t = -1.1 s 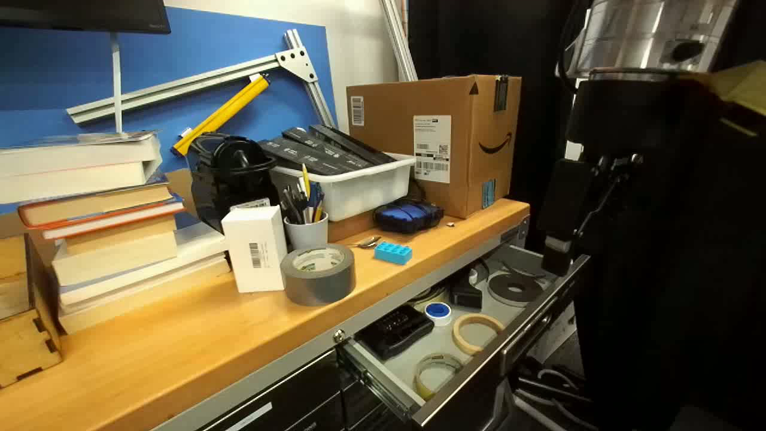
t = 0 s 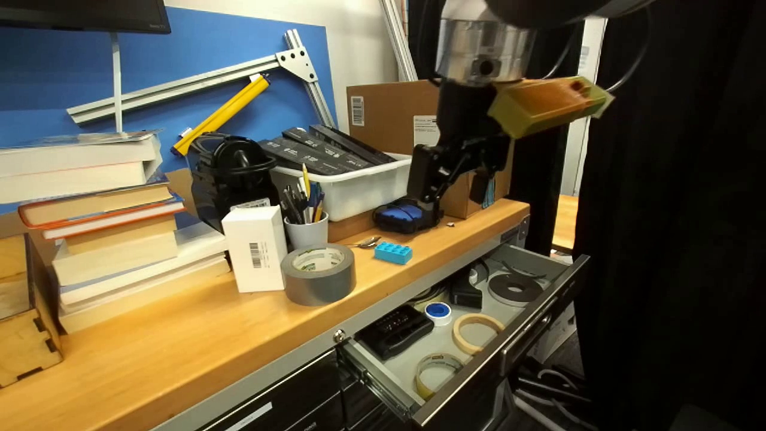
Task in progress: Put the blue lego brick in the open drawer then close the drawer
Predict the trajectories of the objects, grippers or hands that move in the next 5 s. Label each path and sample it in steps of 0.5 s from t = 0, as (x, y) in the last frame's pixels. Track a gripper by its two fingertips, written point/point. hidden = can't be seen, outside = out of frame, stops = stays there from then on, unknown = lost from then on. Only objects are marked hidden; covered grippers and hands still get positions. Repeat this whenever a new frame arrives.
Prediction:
blue lego brick: (393, 253) (393, 253) (393, 253) (424, 266) (456, 280) (480, 300) (476, 338) (476, 338) hidden hidden hidden
black drawer with gray interior: (469, 329) (469, 329) (469, 329) (469, 329) (469, 329) (469, 329) (469, 329) (469, 329) (466, 328) (440, 320) (429, 313)
gripper: (474, 201)/(430, 222) (426, 225)/(386, 245) (417, 239)/(379, 257) (411, 251)/(389, 262) (438, 256)/(426, 265) (492, 285)/(474, 301) (549, 297)/(524, 329) (590, 362)/(577, 410) (519, 377)/(485, 419) (475, 322)/(432, 342) (457, 313)/(413, 324)

